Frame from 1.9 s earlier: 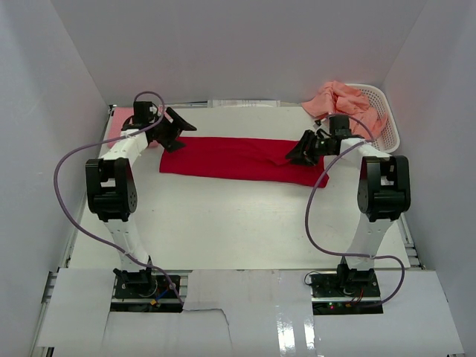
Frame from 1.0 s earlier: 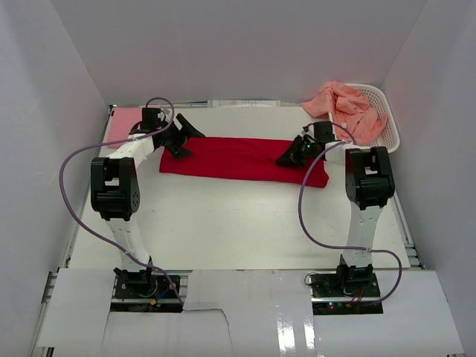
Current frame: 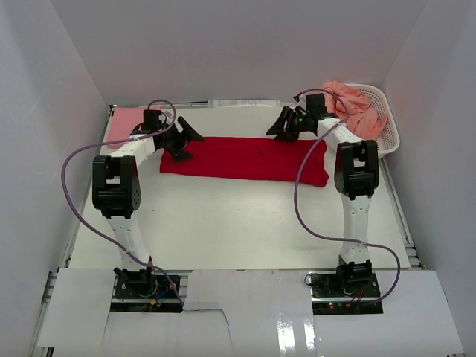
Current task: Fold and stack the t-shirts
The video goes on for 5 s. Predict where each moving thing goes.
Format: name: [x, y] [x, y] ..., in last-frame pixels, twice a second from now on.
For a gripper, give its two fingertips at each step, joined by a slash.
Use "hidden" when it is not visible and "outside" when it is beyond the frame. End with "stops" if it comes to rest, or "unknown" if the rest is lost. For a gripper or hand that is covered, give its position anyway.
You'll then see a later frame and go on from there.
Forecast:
red t-shirt: [244, 160] [244, 160] [244, 160] [244, 160] [244, 160] [244, 160] [242, 160] [235, 163] [231, 177] [231, 185] [231, 193]
robot's left gripper: [194, 155]/[205, 140] [194, 147]/[206, 133] [195, 144]/[207, 131] [195, 145]/[208, 132] [195, 145]/[208, 133] [195, 145]/[208, 133] [192, 146]/[207, 136] [182, 165]/[198, 153] [185, 200]/[200, 185] [199, 229]/[214, 214] [219, 252]/[237, 239]
robot's right gripper: [267, 133]/[274, 138] [297, 156]/[297, 156] [308, 186]/[308, 186] [312, 187]/[312, 187] [312, 178]/[312, 178] [313, 184]/[313, 184] [320, 181]/[320, 181] [316, 163]/[316, 163] [302, 142]/[302, 142] [285, 129]/[286, 129] [266, 128]/[266, 128]

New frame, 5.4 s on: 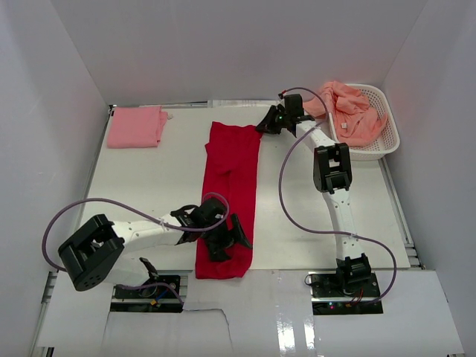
red t-shirt: [230, 200] [230, 200] [230, 200] [230, 200] [230, 197] [232, 182] [234, 175] stops
robot's left gripper: [232, 260]/[252, 247] [223, 203]/[240, 188] [213, 159]/[229, 148] [225, 158]/[239, 150] [226, 159]/[240, 151] [232, 138]/[246, 130] [229, 133]/[243, 124] [226, 128]/[240, 119] [222, 112]/[237, 103] [214, 134]/[228, 124] [214, 135]/[228, 126]
robot's right gripper: [257, 129]/[257, 129] [257, 119]/[262, 122] [248, 136]/[252, 137] [247, 159]/[247, 159] [247, 169]/[247, 169] [252, 150]/[252, 150] [261, 140]/[263, 140] [257, 151]/[265, 154] [237, 197]/[247, 195] [217, 216]/[228, 210] [214, 219]/[224, 212]

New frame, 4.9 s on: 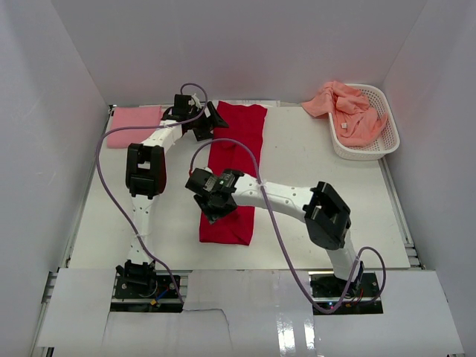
robot's left gripper: [215, 135]/[228, 126] [215, 135]/[228, 126] [214, 135]/[227, 126] [214, 135]/[227, 126] [214, 135]/[227, 126] [214, 137]/[228, 127] [215, 137]/[228, 127] [215, 137]/[228, 127] [210, 139]/[223, 128] [188, 177]/[205, 166] [189, 213]/[206, 200]
robot's right gripper: [214, 220]/[225, 213] [219, 220]/[227, 213] [222, 222]/[231, 215] [222, 223]/[230, 218] [225, 222]/[230, 219] [228, 220]/[228, 220] [217, 230]/[217, 230] [213, 246]/[222, 239] [238, 221]/[248, 219] [250, 249]/[259, 251] [243, 244]/[247, 246]

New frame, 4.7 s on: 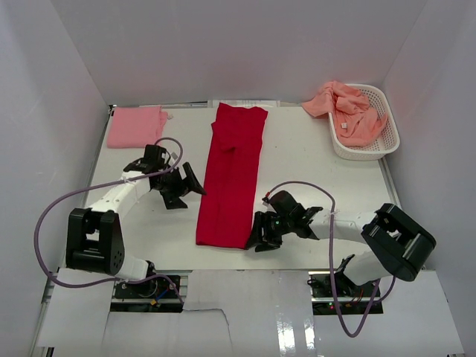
robot's left gripper: [188, 205]/[206, 193] [189, 222]/[206, 209] [189, 230]/[205, 216] [191, 235]/[207, 220] [198, 244]/[211, 233] [201, 241]/[204, 238] [204, 241]/[204, 241] [209, 252]/[220, 242] [208, 255]/[221, 244] [200, 256]/[213, 246] [207, 249]/[215, 241]
robot's right gripper: [245, 247]/[254, 249] [244, 244]/[247, 245] [244, 244]/[244, 244] [244, 244]/[244, 244] [244, 244]/[244, 244] [244, 244]/[244, 244] [249, 245]/[249, 245] [257, 248]/[257, 248] stops

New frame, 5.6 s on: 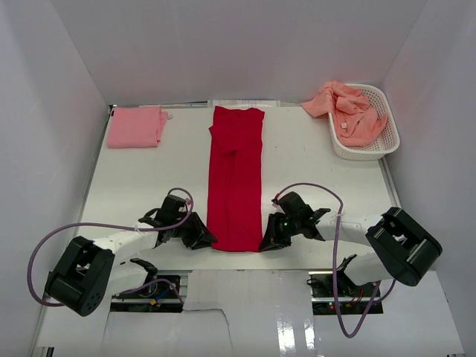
robot's left gripper: [212, 245]/[216, 241] [206, 249]/[214, 243] [201, 236]/[211, 229] [208, 245]/[216, 238] [211, 251]/[213, 249] [210, 254]/[217, 247] [212, 258]/[214, 256] [214, 258]/[214, 258] [213, 255]/[213, 255] [215, 243]/[215, 243] [213, 223]/[213, 223]
robot's right gripper: [260, 249]/[260, 249] [260, 249]/[260, 249] [260, 249]/[260, 249] [260, 249]/[260, 249] [260, 250]/[260, 250] [260, 250]/[260, 250] [260, 250]/[260, 250] [260, 252]/[260, 252] [261, 251]/[261, 251] [259, 244]/[259, 244] [256, 222]/[256, 222]

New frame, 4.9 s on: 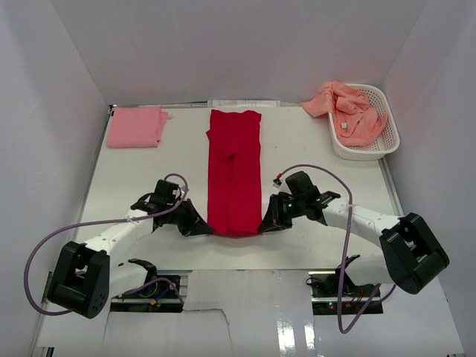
red t-shirt: [234, 173] [234, 166] [234, 162] [234, 160] stops
robot's left gripper: [213, 231]/[213, 231] [214, 202]/[214, 202] [216, 182]/[216, 182] [217, 174]/[217, 174] [217, 166]/[217, 166] [218, 165]/[218, 165] [219, 166]/[219, 166] [214, 168]/[221, 161] [210, 150]/[218, 143] [215, 190]/[226, 184] [207, 198]/[221, 190]
robot's right gripper: [258, 230]/[258, 230] [254, 207]/[254, 207] [255, 189]/[255, 189] [256, 176]/[256, 176] [255, 168]/[255, 168] [254, 166]/[254, 166] [254, 166]/[254, 166] [252, 160]/[256, 161] [255, 164]/[259, 166] [250, 185]/[255, 187] [256, 200]/[264, 204]

